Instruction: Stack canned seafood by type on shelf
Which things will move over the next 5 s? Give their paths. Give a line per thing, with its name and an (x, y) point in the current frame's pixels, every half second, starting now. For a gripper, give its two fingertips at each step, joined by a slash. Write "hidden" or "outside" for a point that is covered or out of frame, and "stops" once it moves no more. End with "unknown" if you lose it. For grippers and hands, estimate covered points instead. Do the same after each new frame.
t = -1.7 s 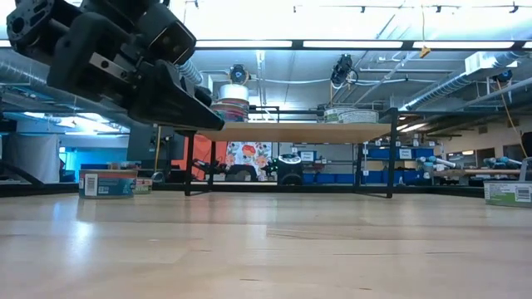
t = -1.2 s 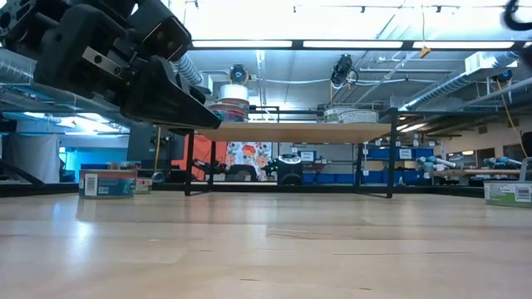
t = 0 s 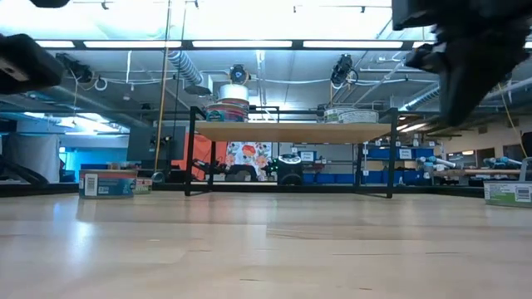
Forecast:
blue and red salmon can: hidden hidden hidden hidden (22, 194) (22, 194) (22, 194) (22, 194) (28, 189) (38, 182) (84, 156)
robot's left gripper: outside outside outside outside (2, 94)/(2, 94) (62, 105)/(61, 104) (67, 141)/(53, 133) (65, 156)/(54, 151) (45, 178)/(38, 175) (70, 155)/(70, 155) (126, 99)/(126, 99)
robot's right gripper: (450, 126)/(449, 126) (403, 129)/(403, 128) (393, 129)/(392, 129) (380, 125)/(379, 125) (387, 128)/(386, 128) (385, 126)/(384, 126) (377, 121)/(377, 121) (377, 121)/(377, 121) (377, 121)/(376, 121) (378, 121)/(377, 121) (368, 120)/(367, 120)

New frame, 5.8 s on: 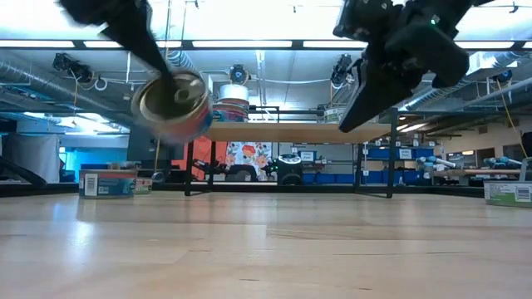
blue and red salmon can: (173, 106) (220, 73) (226, 86) (225, 91) (225, 95) stops
robot's left gripper: (172, 74)/(172, 74) (211, 50)/(211, 50) (216, 70)/(216, 70) (222, 83)/(222, 83) (220, 84)/(220, 84) (221, 74)/(221, 75) (252, 48)/(253, 48) (254, 48)/(254, 48) (239, 58)/(239, 58) (238, 61)/(238, 61) (237, 69)/(237, 69)
robot's right gripper: (344, 132)/(344, 131) (346, 144)/(346, 143) (348, 145)/(347, 145) (347, 145)/(347, 145) (347, 145)/(347, 144) (348, 145)/(348, 145) (335, 142)/(334, 142) (347, 135)/(346, 137) (367, 141)/(367, 142) outside outside

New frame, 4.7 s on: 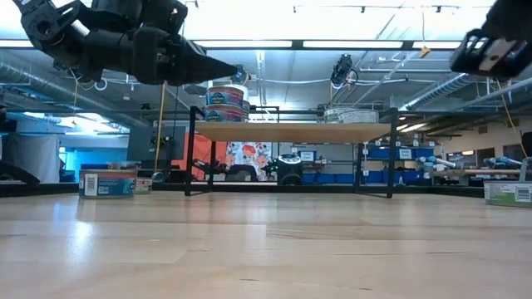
green Bumble Bee tuna can: hidden hidden hidden hidden (419, 201) (370, 197) (354, 197) stops
robot's left gripper: (236, 69)/(236, 69) (237, 68)/(237, 68) (236, 76)/(236, 76) (236, 75)/(235, 75) (232, 87)/(232, 87) (227, 88)/(227, 88) (218, 91)/(218, 91) (214, 108)/(213, 108) (202, 128)/(202, 128) (229, 54)/(228, 54) (226, 93)/(226, 93)
robot's right gripper: outside outside outside outside/(530, 191) (375, 188)/(374, 188) (330, 181)/(330, 180) (315, 171)/(314, 170) (295, 159)/(295, 158) (267, 140)/(267, 141) (248, 122)/(248, 123) (246, 124)/(247, 124)

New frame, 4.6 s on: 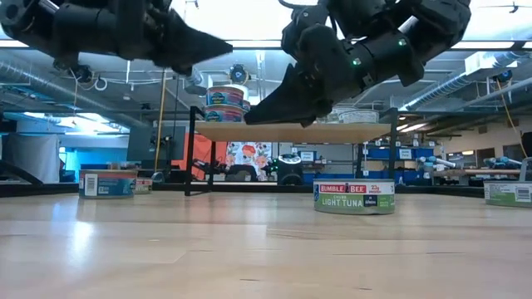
blue and red salmon can: (107, 184) (107, 184) (107, 184) (98, 184) (89, 184) (88, 184) (85, 185) (72, 185) stops
robot's left gripper: (232, 45)/(232, 44) (222, 103)/(222, 103) (190, 148)/(190, 148) (143, 172)/(143, 172) (124, 184)/(124, 184) (94, 161)/(94, 161) (74, 177)/(74, 177) (75, 160)/(75, 160) (167, 125)/(166, 124) (189, 114)/(189, 113) (240, 123)/(240, 123)
robot's right gripper: (247, 121)/(247, 121) (247, 125)/(247, 126) (250, 131)/(250, 131) (253, 137)/(253, 137) (261, 150)/(262, 150) (262, 151)/(262, 151) (262, 152)/(262, 152) (261, 151)/(262, 151) (264, 152)/(264, 152) (307, 136)/(307, 137) (402, 151)/(402, 152)

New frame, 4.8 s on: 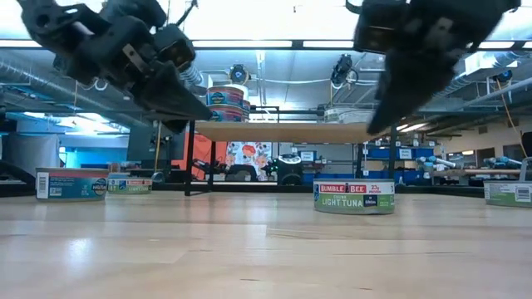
green Bumble Bee tuna can: (354, 197) (354, 197) (354, 197) (354, 197) (353, 197) (349, 197) (345, 197) (340, 197) (335, 196) (331, 196) (330, 196)
robot's left gripper: (211, 114)/(210, 114) (271, 134)/(270, 133) (284, 144)/(284, 143) (286, 141)/(285, 141) (290, 136)/(290, 136) (288, 139)/(288, 139) (289, 137)/(288, 137) (285, 148)/(284, 144) (281, 154)/(282, 148) (287, 148)/(288, 142) (300, 162)/(300, 160)
robot's right gripper: (371, 135)/(370, 135) (419, 167)/(419, 168) (412, 168)/(412, 168) (413, 179)/(413, 180) (409, 196)/(408, 196) (395, 194)/(395, 194) (390, 190)/(389, 190) (373, 180)/(373, 180) (360, 171)/(360, 171) (364, 163)/(364, 164) (383, 193)/(382, 194)

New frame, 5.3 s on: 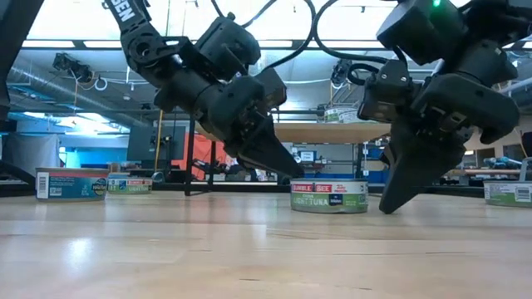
green Bumble Bee tuna can: (329, 196) (325, 195) (323, 195) (323, 195) (309, 195) (308, 195) (308, 195) (309, 194) (313, 192) (318, 184) (343, 172)
robot's left gripper: (302, 177)/(302, 176) (298, 182)/(298, 182) (294, 185)/(294, 184) (293, 185)/(293, 185) (287, 154)/(287, 153) (283, 160)/(283, 160) (266, 178)/(266, 178) (258, 185)/(258, 185) (264, 179)/(264, 179) (266, 177)/(266, 177) (277, 165)/(276, 164)
robot's right gripper: (385, 213)/(385, 213) (378, 207)/(377, 207) (376, 203)/(376, 204) (364, 185)/(364, 185) (361, 180)/(361, 181) (342, 175)/(342, 175) (331, 164)/(331, 164) (342, 179)/(342, 179) (348, 188)/(348, 188) (357, 194)/(357, 194) (374, 210)/(374, 210)

